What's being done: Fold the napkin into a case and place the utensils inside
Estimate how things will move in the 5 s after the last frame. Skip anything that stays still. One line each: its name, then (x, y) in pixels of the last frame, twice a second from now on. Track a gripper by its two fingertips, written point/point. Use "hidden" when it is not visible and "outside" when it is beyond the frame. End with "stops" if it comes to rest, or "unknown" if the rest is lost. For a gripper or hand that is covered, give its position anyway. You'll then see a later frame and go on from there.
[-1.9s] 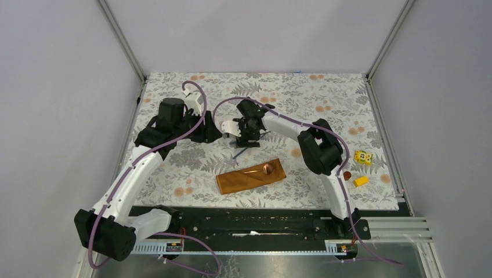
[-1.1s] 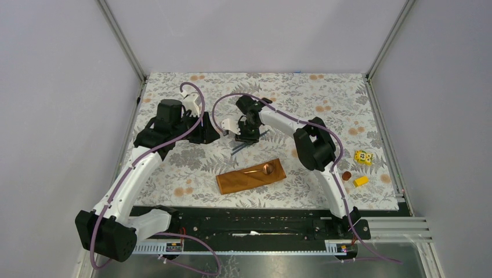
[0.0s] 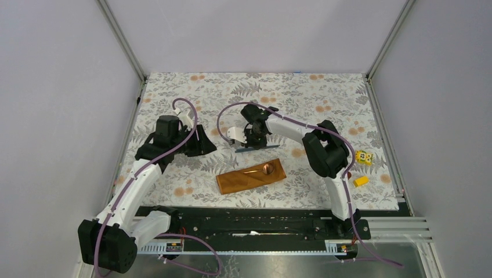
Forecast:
blue chopstick: (257, 149) (258, 158) (258, 158) (258, 158) (259, 160) (259, 162) (260, 163) (260, 163) (260, 163) (259, 160) (259, 158)
robot's left gripper: (207, 149)/(216, 147) (206, 148)/(215, 146) (219, 160)/(227, 157) (238, 173)/(245, 171) (239, 173)/(246, 171) (239, 174)/(246, 172) (229, 171)/(236, 169) (227, 177)/(233, 175) (223, 163)/(231, 161) (215, 165)/(224, 162) (213, 163)/(222, 160)
robot's right gripper: (257, 148)/(257, 148) (258, 153)/(258, 145) (256, 135)/(271, 119) (268, 157)/(280, 156) (275, 173)/(277, 173) (274, 185)/(280, 184) (262, 154)/(270, 143) (260, 159)/(260, 143) (258, 165)/(257, 152) (256, 164)/(256, 154) (256, 158)/(256, 157)

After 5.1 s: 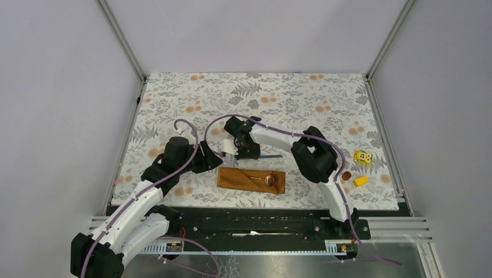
blue chopstick: (259, 157) (259, 158) (261, 158) (262, 158) (266, 165) (272, 187) (276, 222) (276, 235) stops
blue chopstick: (259, 156) (259, 157) (261, 157) (262, 157) (266, 163) (270, 184) (269, 214) (268, 227) stops
robot's left gripper: (213, 163)/(222, 160) (213, 163)/(222, 161) (213, 164)/(222, 161) (212, 164)/(221, 161) (210, 167)/(219, 163) (214, 173)/(222, 169) (218, 174)/(225, 170) (218, 176)/(226, 172) (217, 174)/(225, 170) (216, 172)/(224, 168) (211, 167)/(220, 163)
robot's right gripper: (256, 158)/(256, 157) (256, 158)/(256, 158) (256, 157)/(256, 157) (258, 156)/(258, 156) (264, 161)/(264, 161) (268, 180)/(268, 180) (273, 185)/(273, 185) (268, 183)/(269, 181) (266, 179)/(269, 173) (262, 178)/(267, 168) (260, 192)/(270, 181)

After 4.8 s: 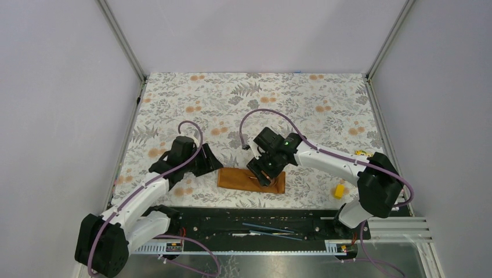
blue chopstick: (276, 235) (276, 235) (276, 235) (276, 235) (276, 232) (278, 216) (280, 200) (289, 190) (301, 181) (312, 173) (312, 173)
robot's left gripper: (213, 169)/(222, 165) (206, 165)/(216, 161) stops
robot's right gripper: (261, 185)/(271, 174) (258, 213)/(266, 202) (261, 233)/(266, 224) (267, 236)/(272, 228) (269, 234)/(272, 227) (271, 226)/(271, 225) (272, 202)/(272, 202) (298, 169)/(304, 166) (266, 205)/(271, 195) (270, 231)/(272, 220) (268, 230)/(270, 219)

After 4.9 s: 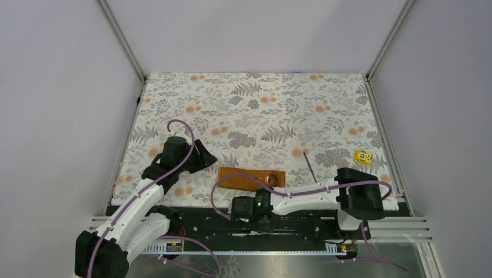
blue chopstick: (268, 230) (268, 230) (268, 225) (268, 224) (272, 202) (276, 183) (272, 183) (266, 182) (257, 181) (254, 181) (253, 181)
robot's left gripper: (207, 163)/(216, 159) (207, 162)/(216, 158) (206, 162)/(215, 158) (206, 162)/(215, 158) (212, 169)/(220, 165) (217, 173)/(224, 170) (218, 178)/(223, 175) (221, 177)/(223, 176) (221, 177)/(223, 176) (217, 178)/(221, 176) (215, 178)/(218, 176)
robot's right gripper: (269, 230)/(270, 219) (268, 231)/(270, 218) (269, 224)/(270, 220) (269, 222)/(269, 222) (276, 186)/(276, 186) (277, 183)/(277, 183) (278, 185)/(278, 185) (266, 180)/(266, 180) (257, 180)/(257, 180) (255, 181)/(255, 181) (252, 182)/(252, 182)

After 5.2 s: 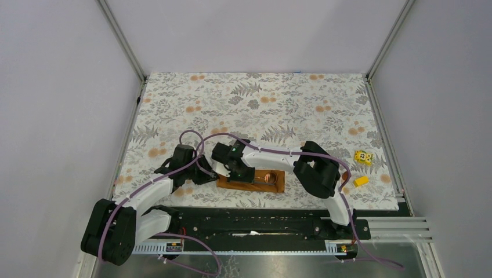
blue chopstick: hidden hidden (312, 173) (312, 172) (304, 176) (286, 186) (278, 186) (271, 186) (268, 188) stops
robot's right gripper: (252, 182)/(252, 182) (249, 180)/(252, 168) (305, 163)/(316, 159) (307, 164)/(310, 163) (300, 161)/(300, 161) (278, 181)/(278, 181) (269, 182)/(269, 182) (260, 184)/(261, 183) (274, 190)/(276, 182) (282, 200)/(285, 194) (284, 200)/(286, 197)

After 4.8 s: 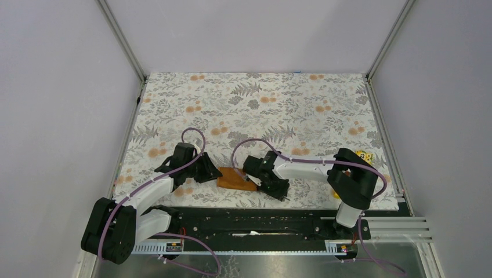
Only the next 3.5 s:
blue chopstick: (267, 189) (265, 187) (260, 185) (255, 183) (251, 182) stops
robot's left gripper: (217, 176)/(222, 174) (217, 176)/(222, 174) (218, 176)/(221, 174) (218, 175)/(221, 174) (218, 176)/(220, 175) (215, 175)/(219, 172) (199, 115)/(208, 113) (167, 75)/(184, 76)
robot's right gripper: (283, 200)/(285, 196) (286, 196)/(286, 196) (282, 190)/(282, 190) (273, 185)/(273, 185) (266, 183)/(266, 182) (269, 182)/(271, 170) (307, 127)/(335, 115) (369, 100)/(400, 102)

